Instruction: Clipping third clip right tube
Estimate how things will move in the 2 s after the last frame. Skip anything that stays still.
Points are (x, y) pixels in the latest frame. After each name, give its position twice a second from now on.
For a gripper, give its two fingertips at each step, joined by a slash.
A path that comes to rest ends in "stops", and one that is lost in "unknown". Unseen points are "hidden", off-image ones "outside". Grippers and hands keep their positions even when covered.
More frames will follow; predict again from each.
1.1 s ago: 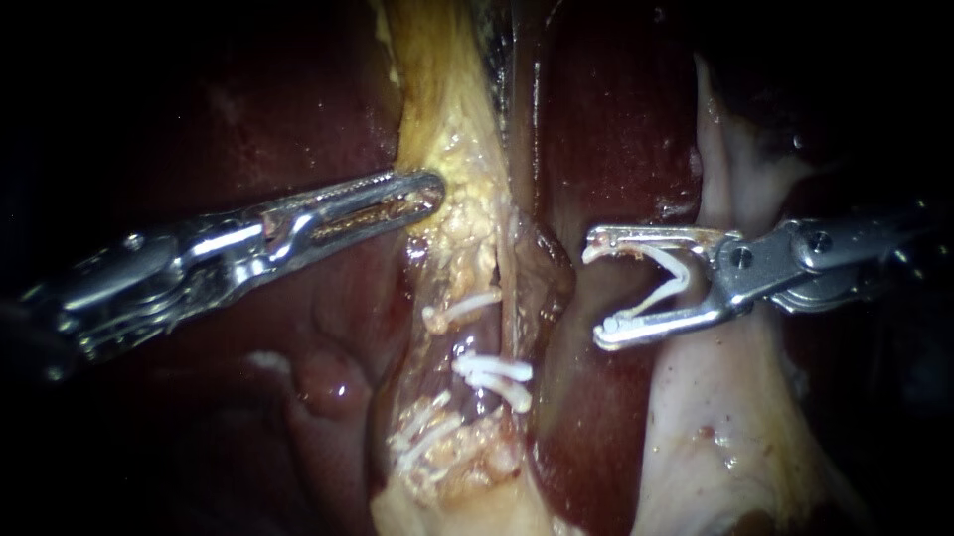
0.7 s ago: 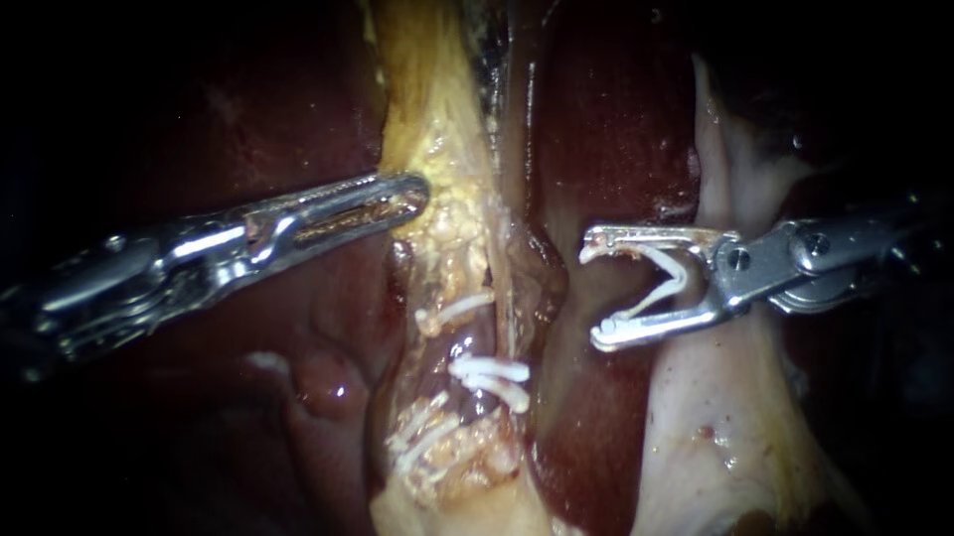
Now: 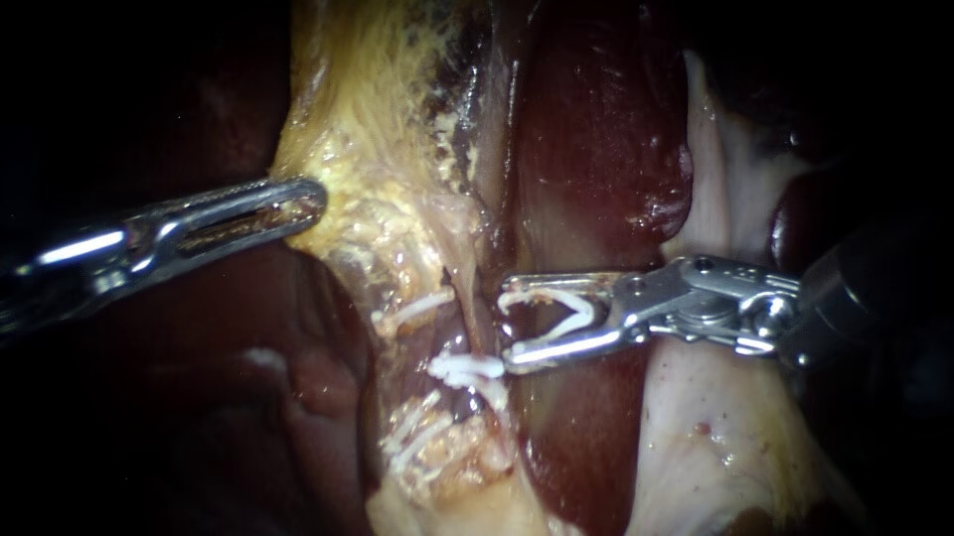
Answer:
white polymer clip: (555, 317) (502, 322) (470, 329) (464, 344) (458, 326)
left gripper: (326, 201)/(319, 186) (318, 205)/(310, 190) (313, 204)/(304, 189) (303, 195)/(294, 180) (303, 194)/(294, 180)
right gripper: (502, 286)/(505, 359) (452, 293)/(459, 358) (419, 302)/(428, 360) (411, 332)/(423, 383) (407, 310)/(419, 357)

